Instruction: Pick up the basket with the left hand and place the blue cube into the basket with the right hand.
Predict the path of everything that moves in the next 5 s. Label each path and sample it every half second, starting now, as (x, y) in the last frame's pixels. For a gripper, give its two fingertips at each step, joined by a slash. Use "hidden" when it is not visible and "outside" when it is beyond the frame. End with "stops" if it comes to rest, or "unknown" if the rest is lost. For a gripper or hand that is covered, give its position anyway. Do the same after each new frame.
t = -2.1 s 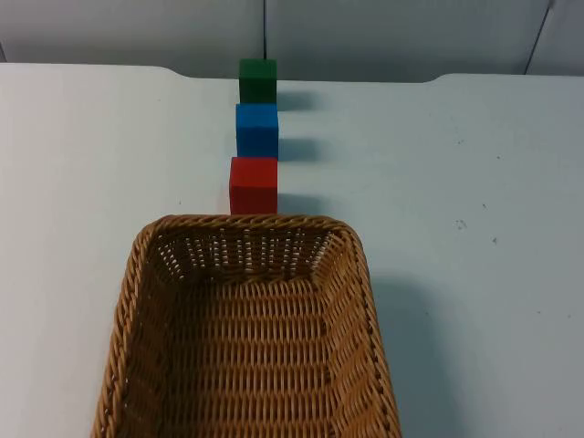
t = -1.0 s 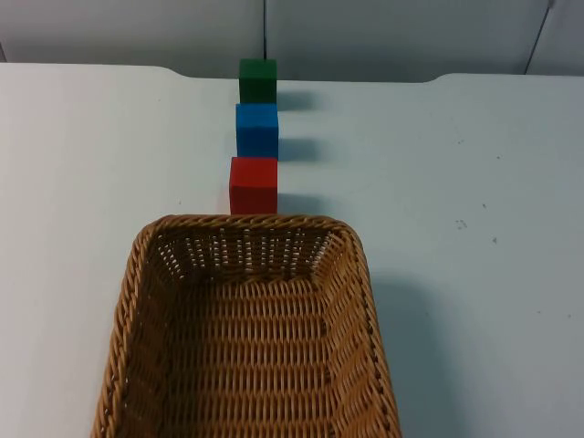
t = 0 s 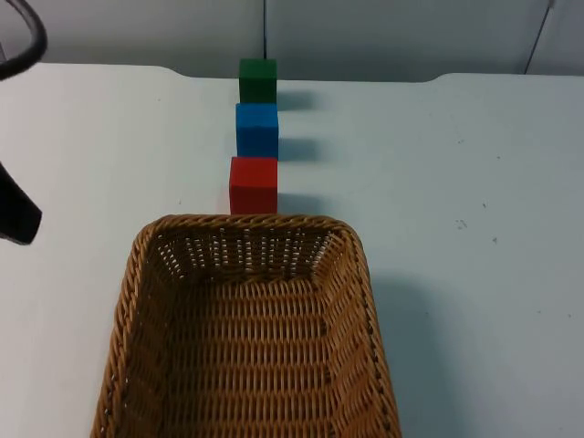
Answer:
brown wicker basket: (248, 351) (248, 351) (248, 351) (248, 351) (248, 351) (233, 339) (208, 318) (172, 289) (117, 247) (62, 205) (65, 209)
robot's left gripper: outside/(9, 248) outside/(83, 304) (19, 372)/(110, 355) (31, 434)/(125, 421) (46, 434)/(137, 421) (84, 436)/(114, 430) (96, 392)/(108, 390) outside outside outside outside

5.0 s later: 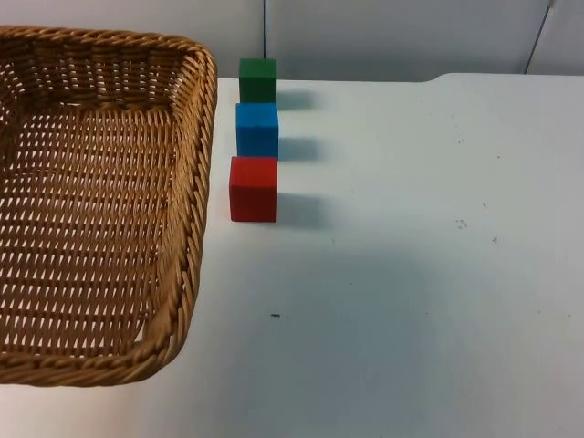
blue cube: (257, 132) (257, 132) (257, 132) (257, 132) (257, 132) (257, 132) (257, 132) (257, 132) (257, 132) (257, 132) (259, 121)
robot's right gripper: outside outside outside outside/(329, 8) (229, 57)/(301, 72) (236, 110)/(304, 120) (232, 123)/(297, 135) (229, 118)/(289, 130) (230, 118)/(287, 129) (234, 125)/(279, 134) (237, 123)/(275, 130)

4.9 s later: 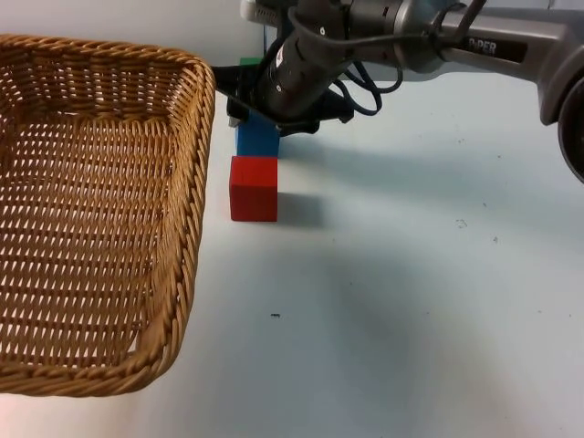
brown wicker basket: (60, 217) (59, 216) (58, 216) (58, 213) (58, 212) (58, 213) (63, 231) (64, 232) (64, 235) (50, 243) (43, 267)
blue cube: (257, 130) (266, 81) hidden hidden hidden (163, 65) (110, 139) (96, 174) (95, 172) (86, 183) (82, 211)
robot's right gripper: (237, 124)/(275, 131) (242, 69)/(283, 71) outside outside outside (120, 64)/(182, 51) (71, 140)/(129, 126) (62, 181)/(117, 163) (50, 77)/(124, 53) outside outside

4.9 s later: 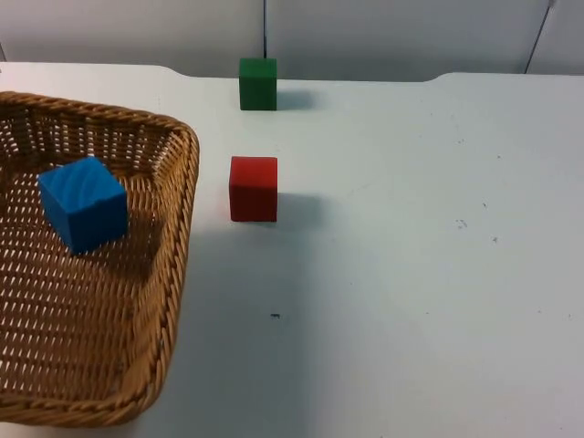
brown wicker basket: (45, 262) (36, 287) (23, 272) (14, 269) stops
blue cube: (84, 205) (77, 234) (64, 222) (55, 220) stops

